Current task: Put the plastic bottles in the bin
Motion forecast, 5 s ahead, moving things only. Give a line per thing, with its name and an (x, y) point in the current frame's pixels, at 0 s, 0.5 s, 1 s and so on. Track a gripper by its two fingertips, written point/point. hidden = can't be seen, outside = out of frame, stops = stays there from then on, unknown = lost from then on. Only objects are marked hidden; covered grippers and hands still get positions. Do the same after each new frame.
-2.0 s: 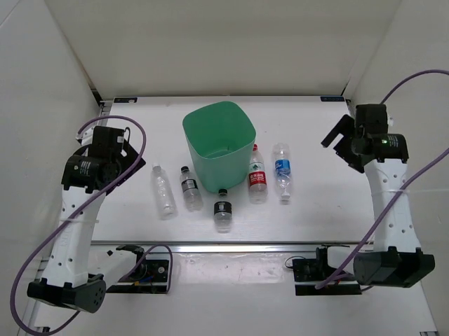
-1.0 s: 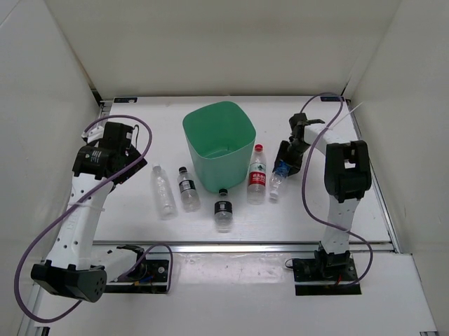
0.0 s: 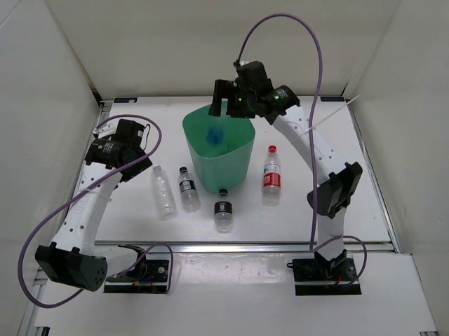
blue-label plastic bottle: (216, 136) (226, 150) (226, 150) (226, 150) (224, 150) hidden hidden hidden hidden hidden hidden
red-label plastic bottle: (272, 176) (274, 176) (270, 157) (265, 117) (221, 117) (223, 144) stops
clear unlabeled plastic bottle: (163, 192) (163, 192) (163, 192) (163, 192) (163, 192) (163, 192) (163, 186) (167, 162) (207, 75) (225, 132) (222, 144)
robot's left gripper: (117, 183)/(140, 169) (116, 183)/(139, 168) (117, 186)/(140, 171) (117, 187)/(140, 172) (119, 191)/(142, 177) (140, 189)/(161, 177) (151, 202)/(170, 194) (152, 162)/(164, 156) (205, 97)/(222, 93) (140, 135)/(165, 122) (159, 185)/(178, 173)
robot's right gripper: (212, 110)/(235, 112) (278, 133)/(300, 144) (264, 173)/(274, 176) (268, 85)/(278, 88) (224, 114)/(247, 116) (254, 92)/(279, 96) (259, 96)/(282, 103) (265, 100)/(286, 108) (268, 100)/(289, 109) (277, 103)/(298, 113) (276, 104)/(297, 114)

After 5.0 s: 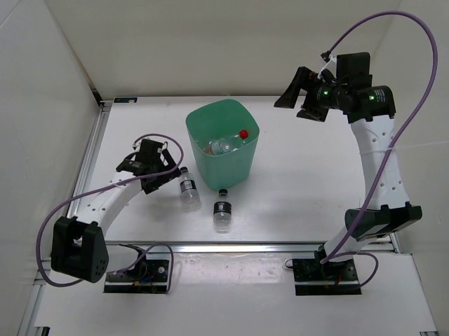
red-label plastic bottle: (224, 145) (224, 145) (227, 144) (227, 144) (227, 144) (227, 144) (226, 143) (217, 136) (213, 132) (214, 133) (220, 139)
clear unlabeled plastic bottle: (222, 144) (222, 144) (225, 144) (225, 144) (225, 145) (225, 145) (224, 144) (215, 137) (210, 134) (212, 136) (219, 142)
black-label plastic bottle: (189, 190) (189, 190) (184, 187) (191, 79) (228, 114) (225, 120) (224, 119) (216, 117) (213, 116) (214, 118) (220, 129)
black-label plastic bottle: (222, 211) (222, 211) (220, 211) (222, 211) (222, 211) (220, 211) (221, 211) (224, 207) (226, 192) (222, 148) (202, 127)
green bin: (222, 144) (222, 144) (225, 143) (225, 143) (225, 143) (225, 143) (224, 142) (214, 135) (210, 132) (210, 133) (215, 135)
robot's left gripper: (158, 187)/(177, 175) (174, 182)/(193, 173) (179, 188)/(191, 183) (174, 69)/(187, 63) (180, 96)/(204, 88) (120, 154)/(143, 138) (128, 184)/(150, 170) (130, 188)/(153, 174) (130, 193)/(152, 180) (127, 194)/(150, 180) (126, 193)/(149, 179)
robot's right gripper: (276, 104)/(297, 114) (276, 107)/(296, 117) (276, 107)/(297, 116) (277, 106)/(297, 116) (283, 109)/(303, 121) (262, 174)/(280, 185) (226, 206)/(248, 208) (214, 208)/(237, 209) (223, 214)/(236, 215) (209, 143)/(225, 145) (211, 126)/(235, 134)

